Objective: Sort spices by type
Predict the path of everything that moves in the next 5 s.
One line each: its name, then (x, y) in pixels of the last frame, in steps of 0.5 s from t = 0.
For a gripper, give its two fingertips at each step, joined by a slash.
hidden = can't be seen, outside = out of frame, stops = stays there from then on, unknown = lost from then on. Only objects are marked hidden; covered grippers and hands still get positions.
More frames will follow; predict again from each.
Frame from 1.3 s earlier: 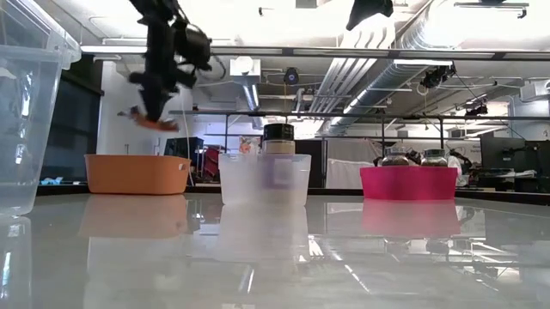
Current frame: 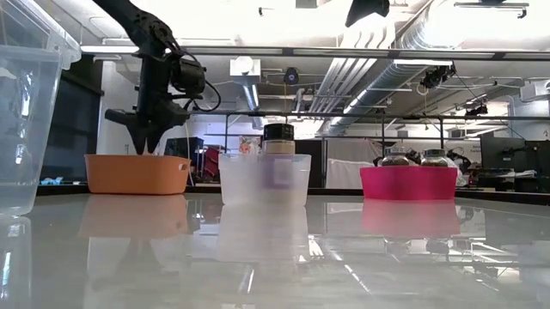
robot's left gripper: (151, 153)/(142, 154) (198, 101)/(198, 102) outside (222, 5)/(222, 5) (163, 41)/(163, 41) (158, 49)/(158, 49) (153, 46)/(153, 46) (144, 77)/(144, 77) (140, 74)/(140, 74) stops
robot's right gripper: (346, 28)/(346, 28) (342, 10)/(343, 10) outside (404, 5)/(404, 5) outside (398, 5)/(398, 5) outside (415, 13)/(415, 13) (422, 107)/(422, 107) (439, 114)/(438, 114) (445, 44)/(445, 44)

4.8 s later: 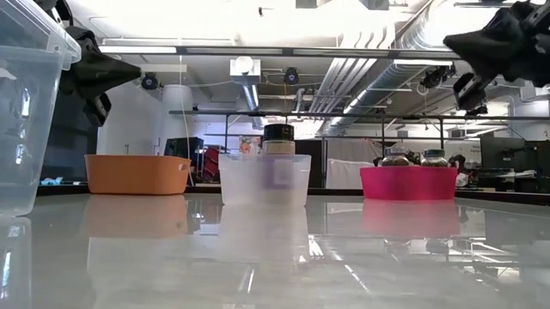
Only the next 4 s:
robot's right gripper: (443, 45)/(443, 45) (445, 59)/(445, 59) (445, 71)/(445, 71) stops

